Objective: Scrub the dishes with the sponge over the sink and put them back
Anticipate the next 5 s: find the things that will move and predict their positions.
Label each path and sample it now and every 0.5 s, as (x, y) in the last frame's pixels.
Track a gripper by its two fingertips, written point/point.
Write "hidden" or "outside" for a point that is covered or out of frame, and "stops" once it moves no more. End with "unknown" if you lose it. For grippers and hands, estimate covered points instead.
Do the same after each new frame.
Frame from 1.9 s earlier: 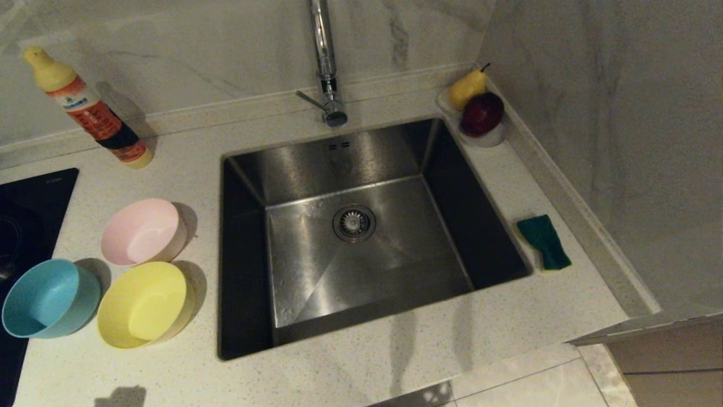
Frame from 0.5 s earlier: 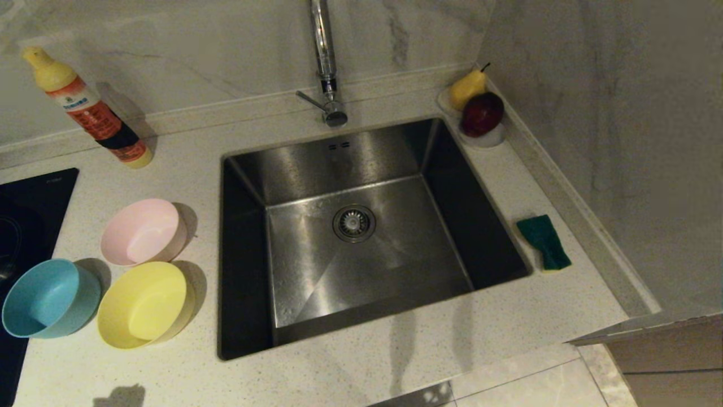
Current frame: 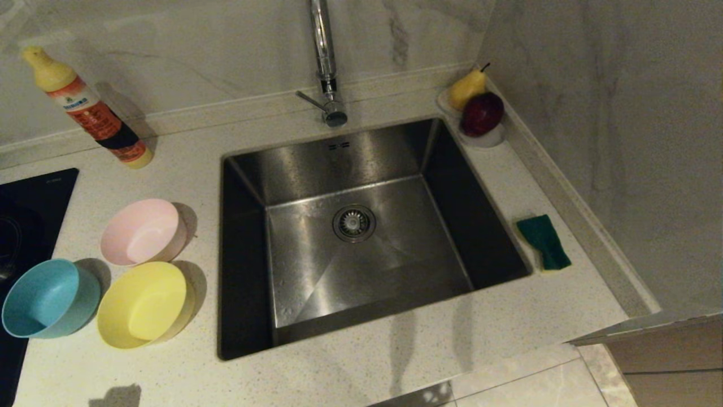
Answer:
robot's left gripper: outside outside outside outside (30, 148)/(31, 148) (14, 164)/(61, 151) (7, 170)/(71, 147) (30, 164)/(94, 141) (55, 165)/(116, 143) (73, 153)/(130, 132) (82, 144)/(136, 123)

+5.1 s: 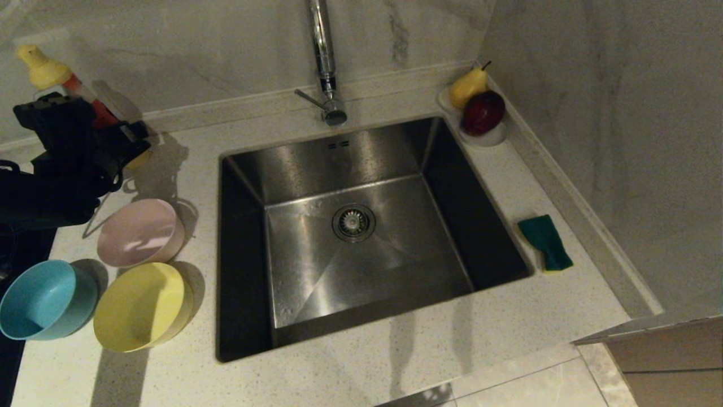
yellow dish soap bottle: (92, 111) (89, 109) (87, 106) (83, 100) (66, 81) (32, 45) (11, 23) hidden (48, 15) (156, 9) (251, 9)
robot's left gripper: (84, 145)/(138, 124) (93, 144)/(145, 124) (99, 145)/(143, 128) (110, 137)/(134, 127) (90, 115)/(116, 103) (24, 54)/(60, 42) outside outside outside outside outside

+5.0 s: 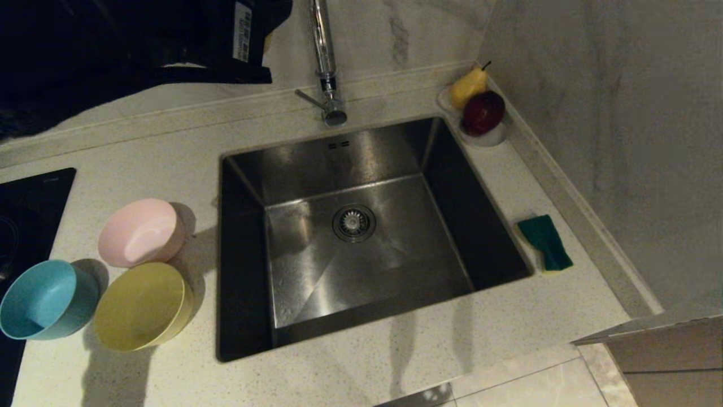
yellow dish soap bottle: (251, 9) hidden (401, 14) (487, 41) (558, 101) (567, 173) (559, 220) (538, 245) (506, 250) (491, 259) (478, 260)
robot's left gripper: outside outside outside/(383, 48) (397, 67)/(434, 116) (443, 134)/(469, 175) (460, 181)/(477, 219) (460, 203)/(471, 239) (449, 220)/(456, 253) (432, 232)/(438, 262) (428, 244)/(431, 272) (425, 243)/(428, 270)

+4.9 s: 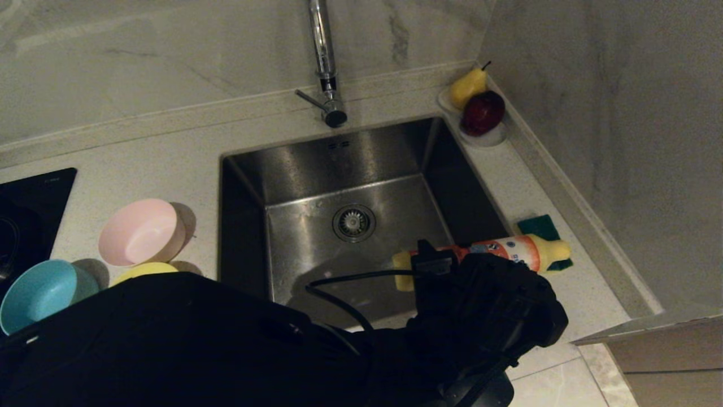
yellow dish soap bottle: (481, 262) (470, 254) (474, 241) (481, 236) (485, 244) (484, 251) (487, 255) (492, 258) (496, 257) (503, 233) (509, 198)
robot's left gripper: (423, 244)/(426, 271) (430, 240)/(431, 267) (442, 228)/(445, 255) (448, 226)/(451, 253) (459, 232)/(462, 261) (452, 241)/(454, 270) (457, 240)/(459, 269) (464, 247)/(465, 276) (465, 248)/(467, 277) (467, 236)/(474, 265) (466, 204)/(481, 233)

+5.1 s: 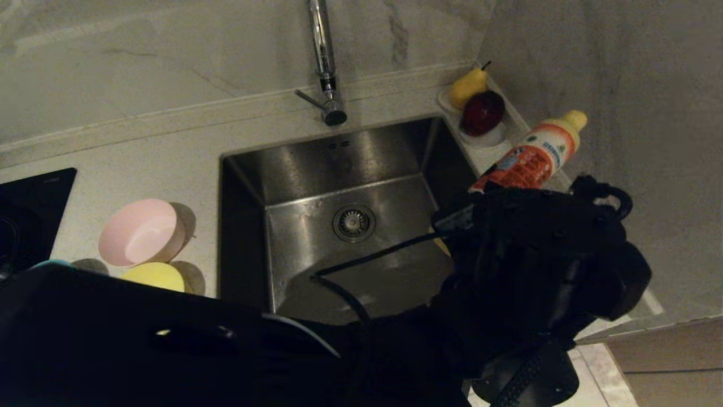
robot's left gripper: (463, 189)/(483, 219) (475, 64)/(516, 95) outside outside outside outside outside outside outside outside outside

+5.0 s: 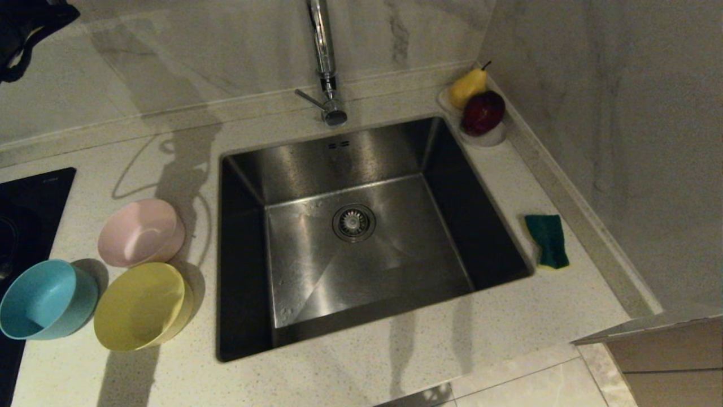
yellow dish soap bottle: hidden hidden (50, 12) (67, 35) (83, 52) (93, 65) (104, 78) (115, 90) (96, 64) (76, 65) (91, 88)
robot's left gripper: outside (25, 12)/(65, 5) (58, 52)/(93, 45) (81, 79)/(114, 73) (96, 103)/(127, 98) (104, 115)/(134, 111) (114, 130)/(144, 126) (120, 134)/(149, 130) (105, 107)/(135, 101) (75, 105)/(106, 97) (98, 131)/(125, 120)

